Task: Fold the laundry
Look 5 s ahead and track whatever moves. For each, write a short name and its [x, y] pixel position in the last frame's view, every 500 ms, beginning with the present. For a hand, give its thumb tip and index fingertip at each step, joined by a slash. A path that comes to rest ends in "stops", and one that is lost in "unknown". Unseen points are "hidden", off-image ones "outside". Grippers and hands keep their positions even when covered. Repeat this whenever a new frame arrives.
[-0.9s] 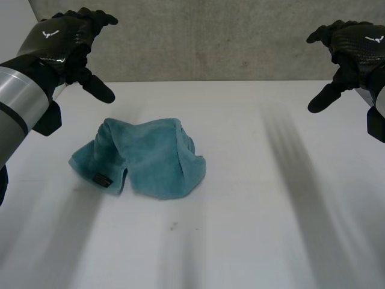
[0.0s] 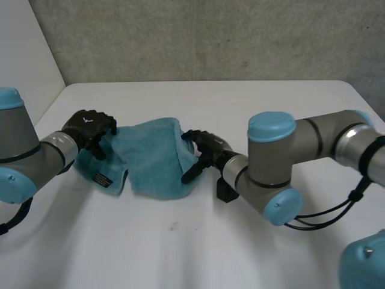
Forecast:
teal towel: [144, 158] [160, 165] [175, 172] [188, 175] [190, 160] [192, 146] [184, 149] [175, 158] [172, 161] [178, 155] [186, 156]
left robot hand: [103, 158]/[114, 132] [125, 159]/[138, 124] [147, 159]/[161, 115] [161, 159]/[175, 109] [143, 151]/[154, 114] [126, 142]/[132, 120] [112, 126]/[119, 111] [107, 128]/[115, 113] [109, 139]/[115, 124] [103, 137]/[109, 122] [102, 134]/[107, 120]
right robot hand: [183, 181]/[182, 137] [199, 173]/[192, 139] [214, 166]/[201, 140] [227, 160]/[210, 141] [230, 163]/[214, 139] [234, 166]/[219, 138] [275, 166]/[262, 120] [286, 141]/[266, 103] [270, 128]/[250, 106] [284, 98]/[274, 85] [309, 121]/[297, 107]

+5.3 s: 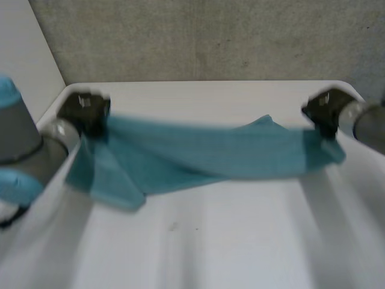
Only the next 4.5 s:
teal towel: [190, 157] [208, 7] [193, 89] [184, 144] [183, 153] [182, 152] [180, 151] stops
left robot hand: [101, 132]/[106, 118] [48, 22]/[55, 7] [73, 115]/[76, 91] [83, 177]/[83, 148] [70, 182]/[72, 153] [64, 178]/[68, 146] [66, 181]/[69, 148] [66, 185]/[71, 153] [65, 190]/[69, 170] [64, 193]/[67, 180]
right robot hand: [324, 134]/[310, 120] outside outside [333, 160]/[328, 140] [324, 178]/[313, 141] [317, 187]/[302, 157] [316, 176]/[308, 156] [316, 167]/[312, 155] stops

